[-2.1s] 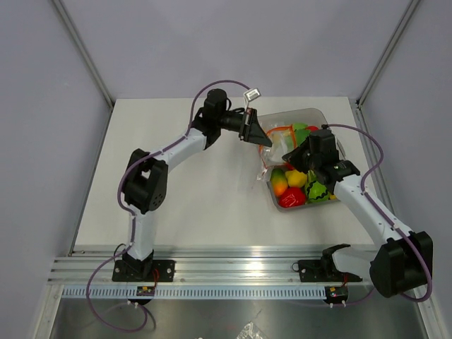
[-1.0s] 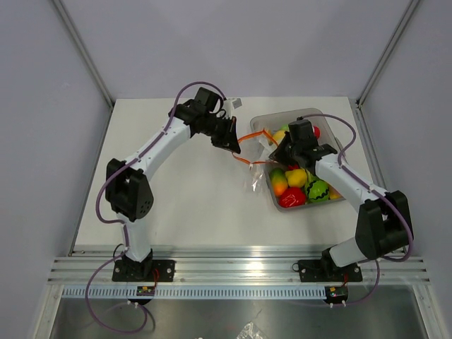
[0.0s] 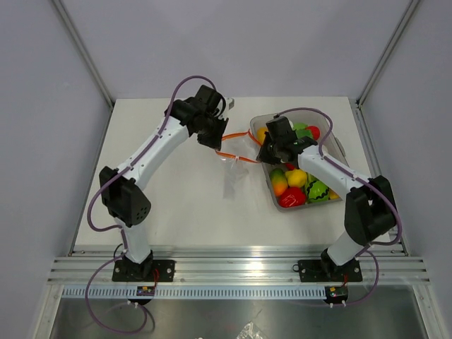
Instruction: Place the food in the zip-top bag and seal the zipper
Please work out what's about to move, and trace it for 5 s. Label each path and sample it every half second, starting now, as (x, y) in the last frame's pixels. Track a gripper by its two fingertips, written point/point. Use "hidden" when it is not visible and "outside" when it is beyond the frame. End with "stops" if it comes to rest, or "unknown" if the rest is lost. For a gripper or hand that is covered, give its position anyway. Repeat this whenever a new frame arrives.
clear zip-top bag with orange zipper: (237, 160) (241, 167) (240, 170) (240, 170) (240, 170) (238, 170) (235, 169) (235, 168) (235, 166) stops
orange and green mango: (279, 182) (279, 182) (279, 182) (279, 182) (278, 182) (269, 175) (260, 167) (254, 161) stops
robot's left gripper: (219, 148)/(219, 148) (239, 152)/(239, 152) (244, 158)/(244, 158) (244, 157)/(244, 157) (244, 157)/(244, 157) (245, 156)/(245, 156) (246, 157)/(246, 157) (246, 156)/(246, 156) (248, 155)/(248, 155) stops
robot's right gripper: (258, 159)/(258, 159) (258, 158)/(269, 162) (275, 149)/(290, 155) (273, 173)/(289, 178) (273, 178)/(285, 181) (282, 162)/(295, 166) (256, 145)/(269, 149) (246, 154)/(264, 159) (252, 148)/(267, 154) (285, 162)/(304, 170) (287, 176)/(307, 181)

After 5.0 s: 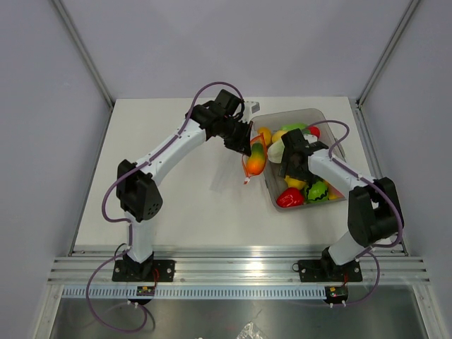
clear zip-top bag with orange zipper: (237, 165) (237, 165) (237, 165) (237, 164) (237, 164) (239, 162) (239, 162) (239, 161) (241, 159) (244, 148) (236, 146)
orange and green mango: (256, 159) (256, 159) (256, 159) (254, 157) (255, 157) (256, 156) (256, 156) (256, 155) (254, 152) (244, 150) (227, 160)
white radish with green leaves: hidden hidden (321, 160) (322, 159) (323, 157) (316, 164) (307, 174) stops
robot's left gripper: (251, 154)/(251, 154) (251, 154)/(251, 154) (250, 154)/(250, 154) (248, 153)/(248, 153) (249, 153)/(249, 153) (250, 151)/(250, 151) (251, 151)/(251, 151) (250, 150)/(250, 150) (250, 150)/(250, 150) (223, 135)/(223, 135) (230, 140)/(230, 140)
robot's right gripper: (286, 177)/(307, 181) (297, 160)/(316, 167) (323, 156)/(338, 165) (313, 156)/(327, 164) (326, 143)/(337, 150) (304, 160)/(317, 168) (294, 150)/(308, 157) (267, 158)/(278, 163) (263, 160)/(263, 160) (268, 140)/(268, 140) (263, 149)/(263, 149)

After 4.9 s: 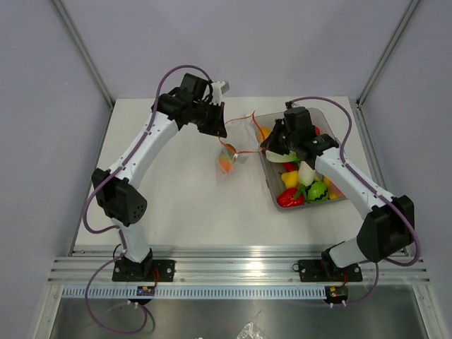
clear zip-top bag with orange zipper: (236, 145) (239, 154) (240, 157) (240, 157) (240, 157) (239, 157) (236, 159) (235, 162) (236, 168) stops
orange and green mango: (227, 159) (228, 169) (229, 172) (230, 172) (231, 172) (229, 172) (225, 172) (225, 176) (227, 180) (231, 180) (228, 178)
white radish with green leaves: (307, 174) (307, 174) (307, 174) (298, 164) (267, 140) (256, 142) (253, 141) (252, 143) (251, 152) (252, 158) (250, 167)
robot's left gripper: (227, 136)/(227, 136) (241, 149)/(241, 149) (242, 149)/(242, 149) (242, 149)/(242, 149) (243, 149)/(243, 149) (243, 149)/(243, 149) (243, 149)/(243, 149) (244, 153)/(244, 153) (244, 150)/(244, 150) (244, 150)/(244, 150) (248, 148)/(248, 148)
robot's right gripper: (263, 146)/(263, 146) (276, 146)/(294, 153) (299, 167)/(318, 176) (305, 161)/(319, 167) (257, 137)/(269, 141) (246, 139)/(258, 145) (247, 137)/(259, 144) (246, 136)/(258, 144) (242, 146)/(254, 153) (246, 149)/(259, 155) (243, 163)/(256, 167)

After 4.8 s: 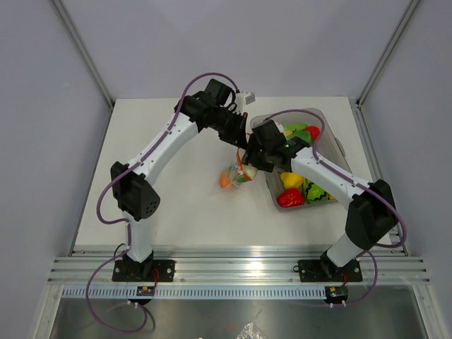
clear zip-top bag with orange zipper: (237, 169) (237, 171) (240, 170) (243, 168) (245, 165) (246, 165) (238, 155) (233, 156) (235, 160) (243, 155) (246, 151)
orange and green mango: (227, 177) (229, 179) (231, 179) (232, 179) (233, 179) (234, 179) (223, 171) (217, 172) (221, 179) (234, 177) (239, 175)
white radish with green leaves: (251, 167) (250, 166) (252, 161) (254, 158) (256, 154) (257, 154) (240, 154) (233, 159) (234, 165) (242, 161) (246, 157)
robot's left gripper: (247, 147)/(247, 147) (247, 148)/(247, 148) (248, 149)/(248, 149) (249, 149)/(249, 149) (251, 152)/(251, 152) (251, 152)/(251, 152) (226, 132)/(226, 132) (232, 148)/(232, 148) (238, 151)/(238, 151) (240, 145)/(240, 145) (240, 146)/(240, 146)
robot's right gripper: (243, 163)/(256, 167) (241, 159)/(261, 165) (245, 157)/(266, 164) (248, 152)/(270, 159) (257, 148)/(274, 154) (268, 164)/(268, 164) (261, 140)/(261, 140) (259, 150)/(259, 150) (266, 145)/(284, 152) (267, 151)/(284, 162) (265, 143)/(282, 154)

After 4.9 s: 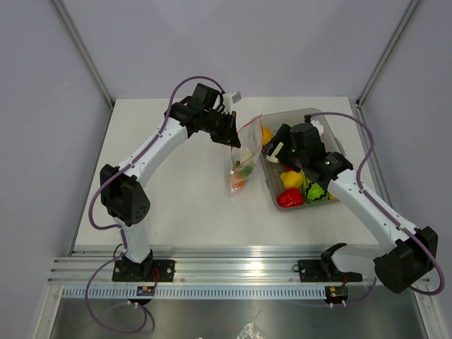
clear zip-top bag with orange zipper: (245, 153) (248, 146) (246, 148) (239, 147) (232, 148) (224, 154) (227, 155) stops
orange and green mango: (238, 176) (243, 172) (242, 170) (232, 169) (220, 171) (212, 175) stops
white radish with green leaves: (245, 158) (247, 154) (245, 155) (236, 155) (228, 157) (224, 162) stops
green and white lettuce head: (290, 147) (290, 147) (290, 147) (290, 147) (290, 147) (290, 147) (290, 147) (290, 147) (290, 146) (289, 145) (282, 134)
robot's left gripper: (240, 146)/(240, 146) (240, 146)/(240, 146) (231, 136)/(231, 136) (224, 137)/(224, 137) (218, 132)/(218, 132) (219, 144)/(219, 144) (226, 144)/(226, 144) (228, 145)/(228, 145) (228, 145)/(228, 145) (228, 147)/(228, 147) (230, 149)/(230, 149)
robot's right gripper: (265, 148)/(282, 158) (263, 154)/(263, 154) (262, 140)/(262, 140) (260, 145)/(260, 145) (248, 148)/(248, 148) (245, 150)/(262, 156) (278, 142)/(296, 156) (278, 148)/(290, 166) (288, 140)/(297, 159) (289, 146)/(291, 151) (297, 136)/(299, 139)

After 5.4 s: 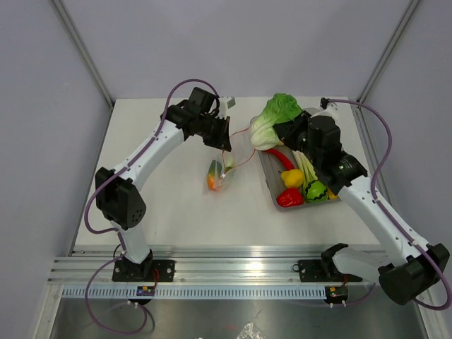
clear zip-top bag with orange zipper: (229, 158) (224, 163) (225, 165) (230, 163) (230, 164) (229, 164) (227, 165) (225, 170) (225, 172) (217, 175) (210, 180)
orange and green mango: (214, 175) (209, 177) (211, 178) (219, 179) (220, 179) (219, 180) (218, 180) (213, 183) (214, 186) (202, 189) (196, 198)
white radish with green leaves: (227, 164) (223, 168) (225, 170) (233, 168) (233, 168) (233, 168) (232, 168) (228, 173) (228, 175) (214, 179) (206, 185)
green and white lettuce head: (275, 121) (254, 138) (247, 146) (253, 145) (255, 139) (251, 138) (246, 137) (247, 146) (242, 148) (231, 161) (223, 167)
robot's right gripper: (278, 126)/(280, 128) (253, 142)/(256, 143) (244, 153)/(247, 154) (255, 151)/(258, 152) (262, 131)/(266, 133) (248, 136)/(251, 137) (250, 146)/(253, 147) (250, 154)/(254, 155) (244, 153)/(248, 153) (234, 165)/(238, 165) (221, 170)/(228, 168)

